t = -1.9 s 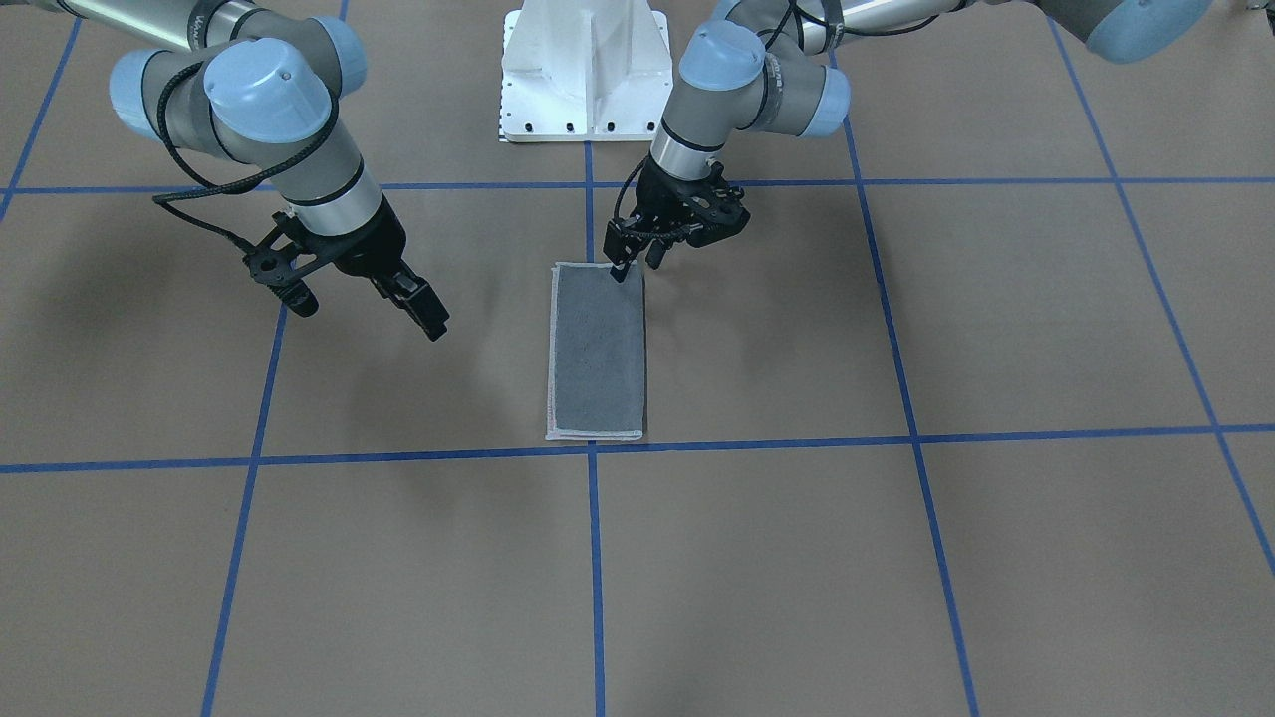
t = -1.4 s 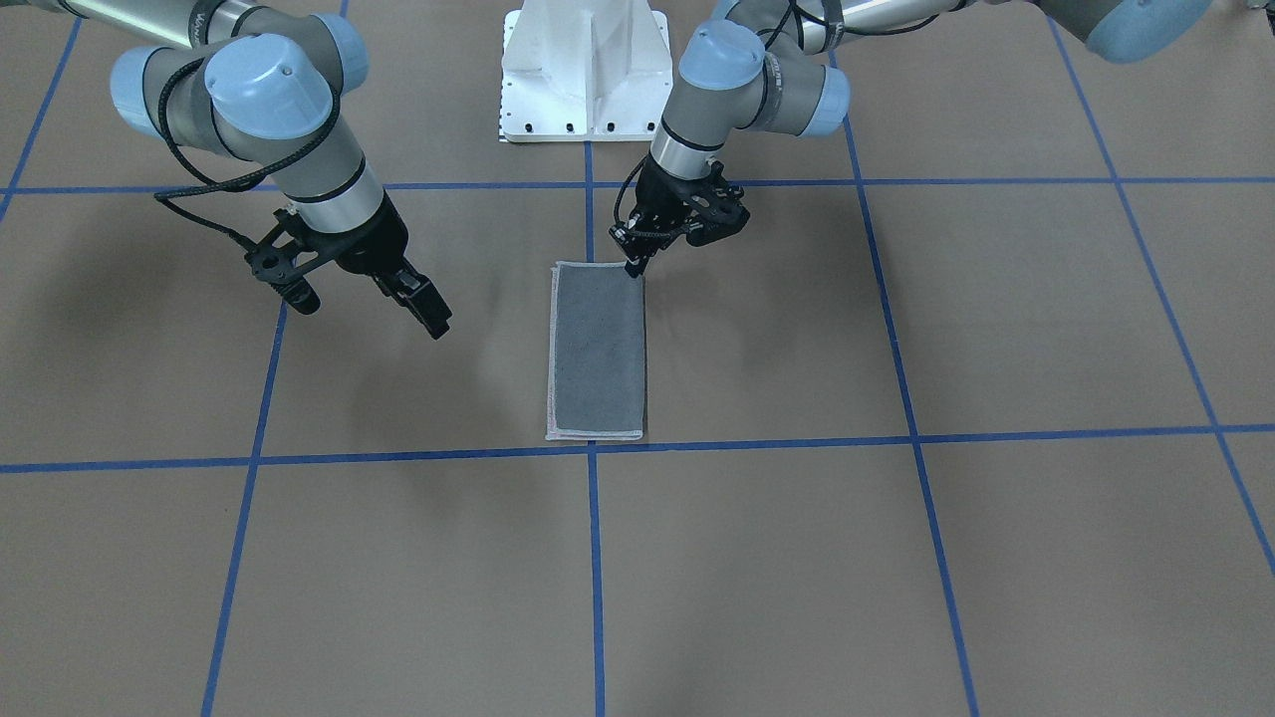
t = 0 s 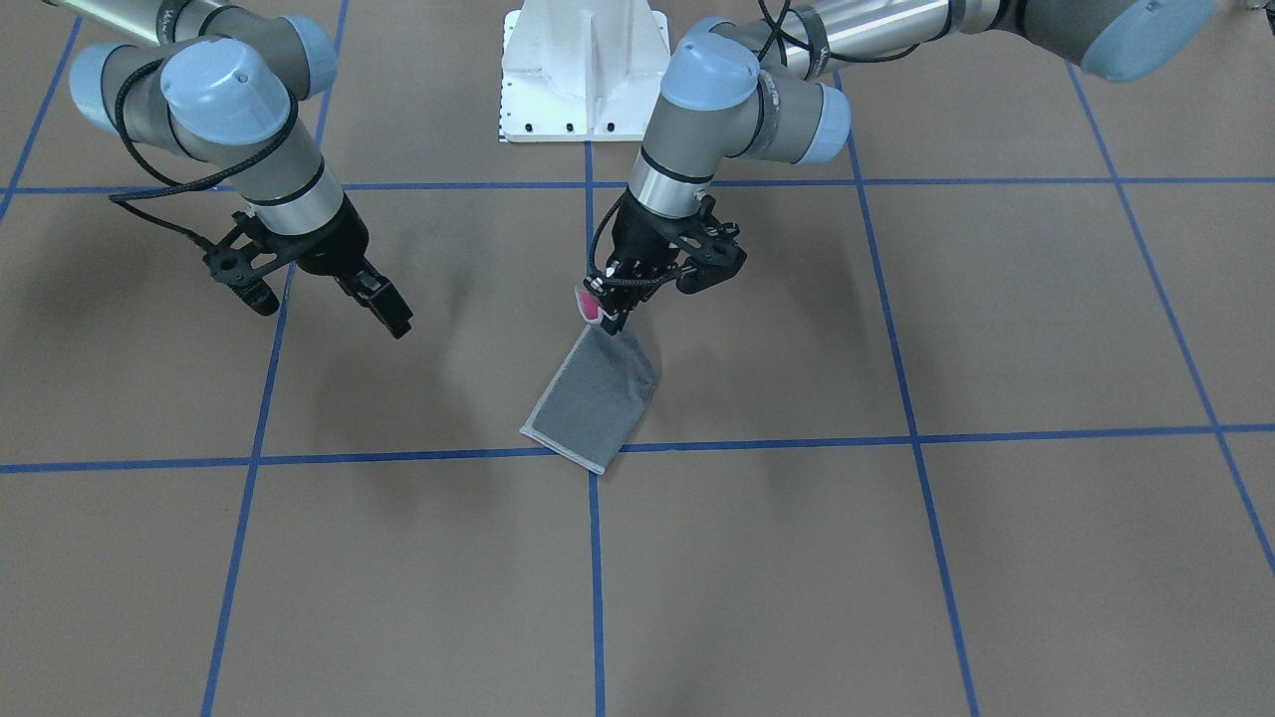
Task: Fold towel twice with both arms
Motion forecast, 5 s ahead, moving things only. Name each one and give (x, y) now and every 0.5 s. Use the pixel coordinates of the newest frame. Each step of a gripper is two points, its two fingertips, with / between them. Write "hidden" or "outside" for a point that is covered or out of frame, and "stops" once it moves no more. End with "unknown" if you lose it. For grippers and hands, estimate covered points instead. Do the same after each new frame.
gray towel with pink underside: (594, 388) (592, 399) (591, 409) (590, 420) stops
robot's left gripper: (610, 330)/(609, 330) (590, 381)/(589, 382) (587, 417)/(586, 417) (588, 444)/(587, 444) (601, 469)/(589, 476) (621, 462)/(564, 496) (684, 434)/(631, 466) (752, 398)/(702, 423) stops
robot's right gripper: (404, 333)/(360, 293) (362, 336)/(317, 297) (354, 336)/(309, 297) (353, 334)/(308, 295) (351, 335)/(306, 295) (372, 335)/(326, 297) (470, 347)/(419, 315) (543, 373)/(487, 362) (562, 400)/(513, 403) (564, 408)/(527, 412) (561, 413)/(527, 416)

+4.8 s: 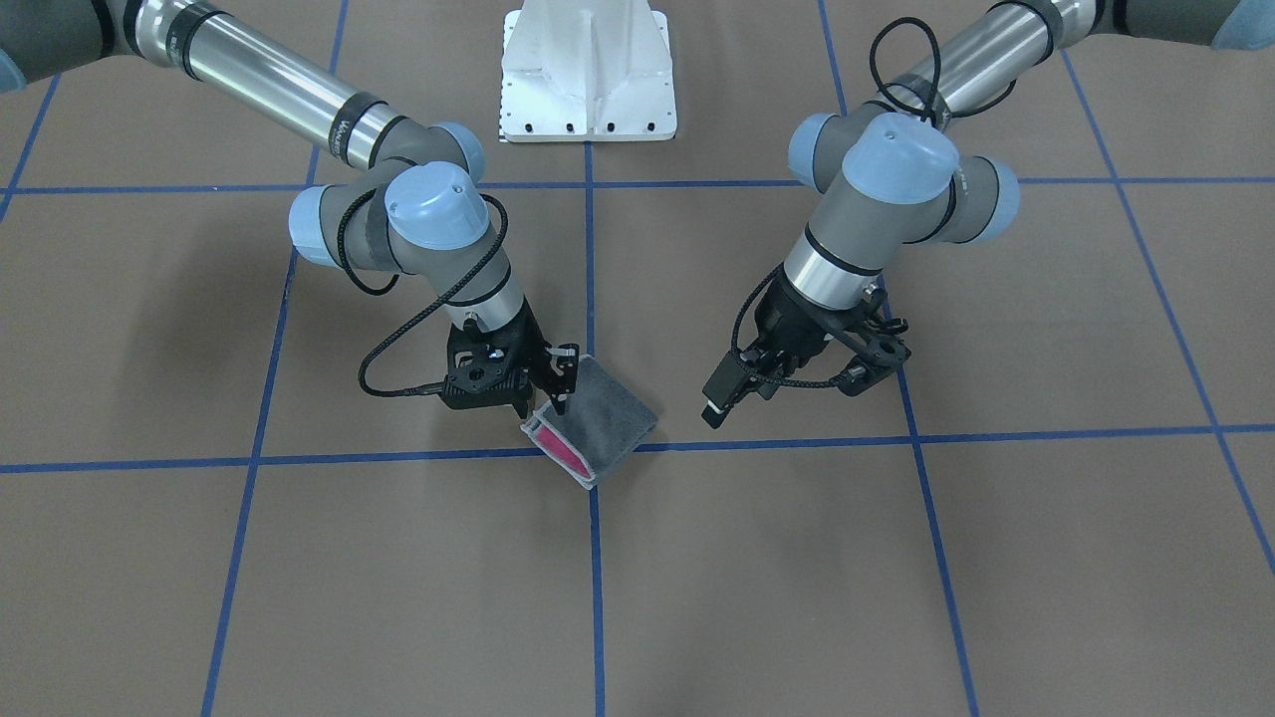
robot's left gripper: (759, 397)/(710, 422) (758, 397)/(710, 422) (757, 396)/(709, 421) (756, 396)/(708, 421) (758, 399)/(710, 425) (756, 400)/(708, 426) (754, 402)/(705, 428) (747, 404)/(698, 430) (714, 397)/(663, 421) (636, 401)/(580, 414) (630, 420)/(576, 429)
robot's right gripper: (561, 411)/(527, 415) (559, 414)/(528, 417) (553, 416)/(532, 418) (545, 415)/(544, 415) (542, 418)/(542, 418) (531, 429)/(530, 429) (522, 430)/(521, 430) (516, 428)/(516, 428) (513, 426)/(510, 426) (521, 419)/(506, 420) (510, 409)/(492, 411)

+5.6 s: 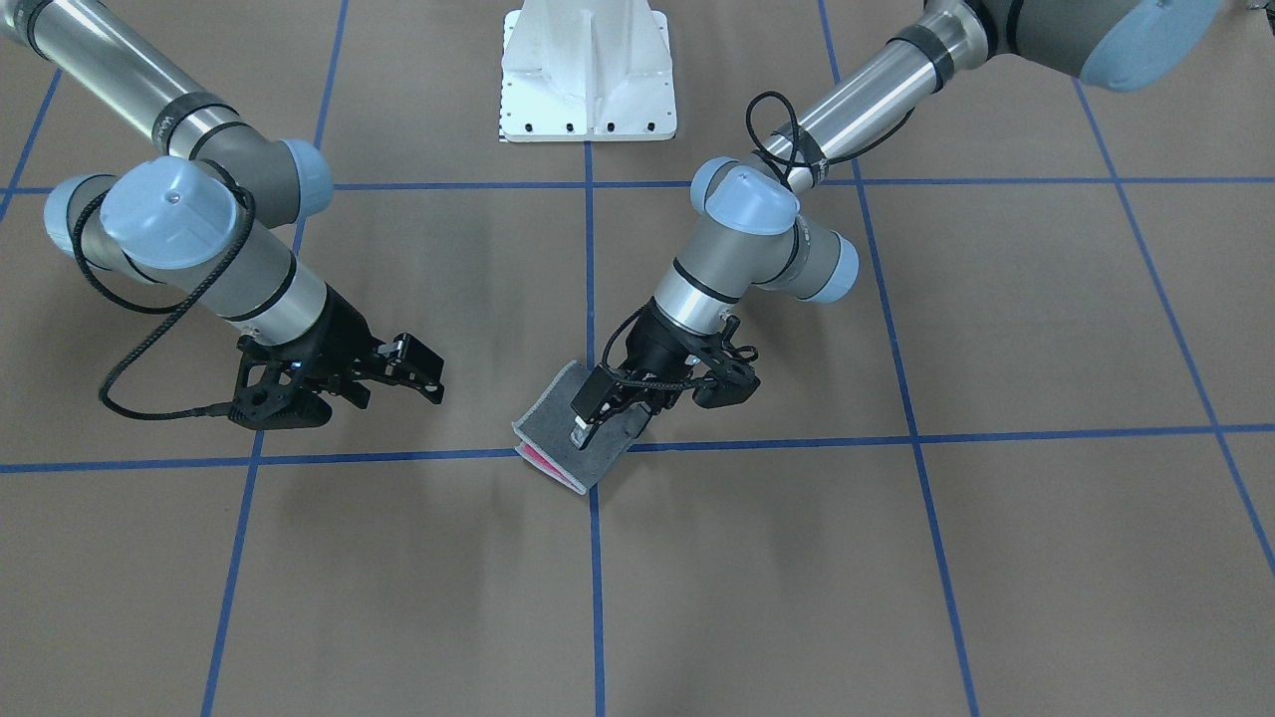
robot's left gripper: (626, 435)/(576, 445) (624, 429)/(574, 439) (627, 431)/(578, 441) (627, 427)/(576, 437) (740, 364)/(689, 376) (948, 294)/(879, 297) (1173, 259)/(1089, 252) outside/(1239, 229) outside outside outside
robot's right gripper: (438, 398)/(371, 402) (403, 401)/(335, 404) (395, 402)/(328, 404) (362, 404)/(295, 405) (233, 410)/(168, 405) (52, 397)/outside outside outside outside outside outside

